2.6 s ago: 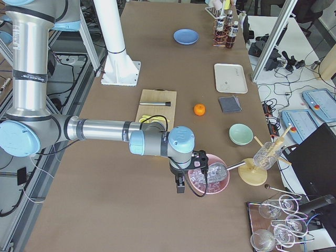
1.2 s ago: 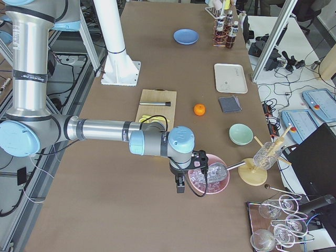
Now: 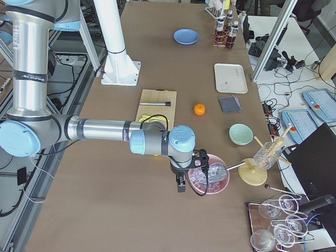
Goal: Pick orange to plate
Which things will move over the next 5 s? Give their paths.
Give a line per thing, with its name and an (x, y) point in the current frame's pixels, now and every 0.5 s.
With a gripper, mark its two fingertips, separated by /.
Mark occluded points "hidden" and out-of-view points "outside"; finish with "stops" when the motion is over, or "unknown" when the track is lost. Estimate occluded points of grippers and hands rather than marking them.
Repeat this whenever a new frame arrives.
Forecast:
blue plate: (186, 36) (186, 36) (186, 36) (186, 36) (186, 36) (186, 36) (187, 36) (188, 35) (189, 34) (189, 46) (189, 62)
robot's left gripper: outside outside outside (194, 2)/(192, 5) (191, 14)/(189, 17) (187, 27)/(186, 30) (188, 31)/(187, 33) (188, 33)/(188, 34) (188, 31)/(188, 31) (190, 36)/(190, 36) (187, 57)/(187, 57)
robot's right gripper: (179, 168)/(181, 187) (183, 161)/(186, 180) (185, 155)/(188, 174) (186, 148)/(188, 167) (188, 136)/(188, 153) (190, 130)/(190, 146) stops

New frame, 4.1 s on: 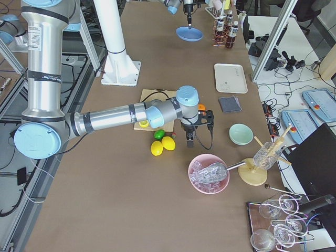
blue plate: (190, 34) (189, 50) (188, 64) (188, 68) (188, 71) stops
robot's left gripper: (189, 30)/(189, 31) (190, 40)/(191, 40) (186, 60)/(186, 60) (186, 65)/(186, 65) (188, 61)/(189, 63) (195, 36)/(195, 40) (199, 11)/(197, 14) outside/(191, 2) outside/(189, 1) stops
robot's right gripper: (191, 130)/(191, 146) (190, 130)/(191, 146) (190, 130)/(191, 146) (190, 130)/(191, 146) (192, 128)/(193, 143) (197, 115)/(199, 128) (199, 104)/(200, 116) (201, 100)/(202, 111) (201, 102)/(202, 112) (198, 104)/(200, 114) (198, 105)/(199, 115)

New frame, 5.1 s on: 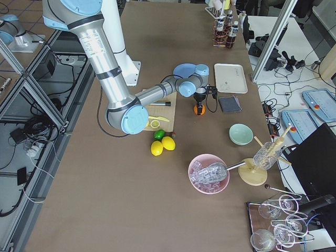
orange: (199, 109) (196, 96) (194, 82) (192, 72) (190, 72) stops
robot's right gripper: (198, 106)/(199, 115) (200, 98)/(200, 106) (198, 79)/(195, 86) (192, 70)/(188, 75) (188, 70)/(185, 76) (188, 71)/(184, 76) (194, 67)/(191, 74) (208, 76)/(207, 85) (210, 110)/(213, 121) (194, 148)/(200, 165) (183, 170)/(187, 189)

